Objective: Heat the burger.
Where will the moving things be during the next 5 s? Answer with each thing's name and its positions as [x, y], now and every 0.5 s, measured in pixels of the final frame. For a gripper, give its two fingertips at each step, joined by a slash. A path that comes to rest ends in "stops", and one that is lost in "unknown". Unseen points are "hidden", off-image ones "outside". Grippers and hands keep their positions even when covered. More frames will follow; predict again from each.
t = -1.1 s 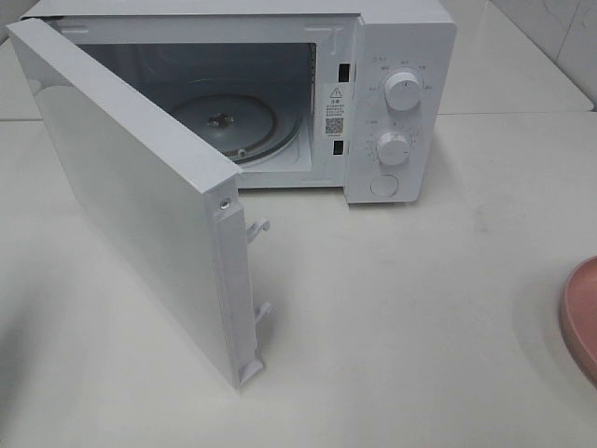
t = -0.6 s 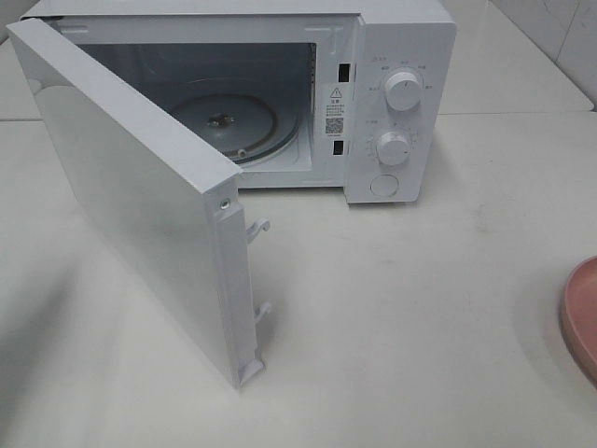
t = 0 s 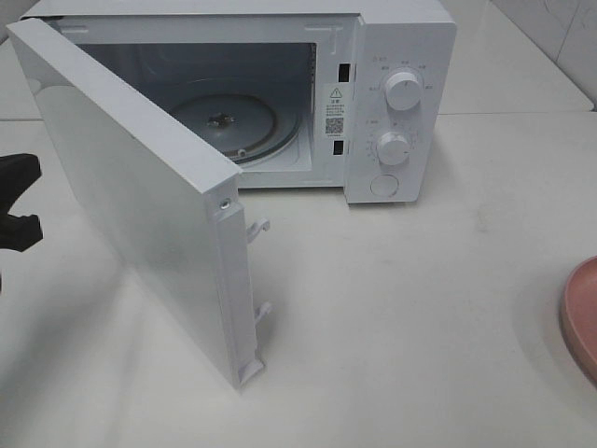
white microwave door: [142, 194] [142, 194] [184, 152] [196, 119] [196, 117] stops
black robot gripper: [35, 161]/[39, 170] [77, 143]/[83, 152] [137, 139]/[144, 148] [204, 112]/[211, 120] [256, 102]/[262, 109] [292, 103]/[298, 109] [268, 162]/[275, 168] [243, 221]/[251, 227] [219, 280]/[227, 286] outside outside

